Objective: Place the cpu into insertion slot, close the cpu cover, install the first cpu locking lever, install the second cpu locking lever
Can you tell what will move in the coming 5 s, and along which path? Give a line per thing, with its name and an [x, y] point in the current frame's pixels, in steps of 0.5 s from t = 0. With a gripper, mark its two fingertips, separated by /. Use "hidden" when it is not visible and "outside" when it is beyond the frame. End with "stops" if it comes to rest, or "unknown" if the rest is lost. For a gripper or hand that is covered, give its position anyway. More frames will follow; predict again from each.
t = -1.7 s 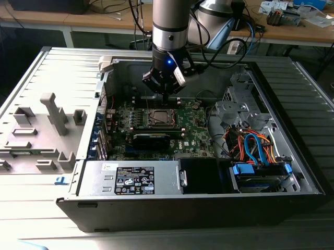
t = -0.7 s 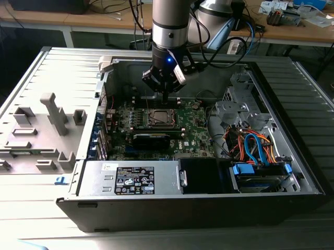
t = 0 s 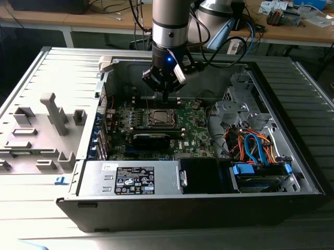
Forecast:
gripper: [165, 101]/[165, 101] [165, 101]/[165, 101] [165, 100]/[165, 100] [165, 100]/[165, 100] [165, 100]/[165, 100] [165, 100]/[165, 100] [163, 99]/[163, 99] [162, 99]/[162, 99] [160, 99]/[160, 99] stops

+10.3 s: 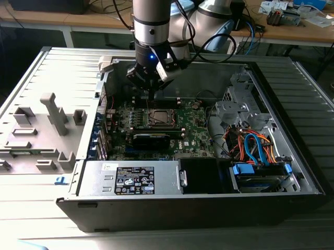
gripper: [152, 99]/[152, 99] [151, 99]/[151, 99] [149, 99]/[149, 99] [148, 99]/[148, 99] [147, 99]/[147, 99] [146, 99]/[146, 99] [145, 99]/[144, 99] [143, 99]/[143, 99] [142, 99]/[142, 99] stops

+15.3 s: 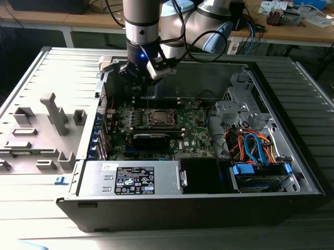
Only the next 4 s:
metal cpu locking lever: [148, 99] [148, 99] [148, 99] [150, 100] [154, 101] [157, 103] stops

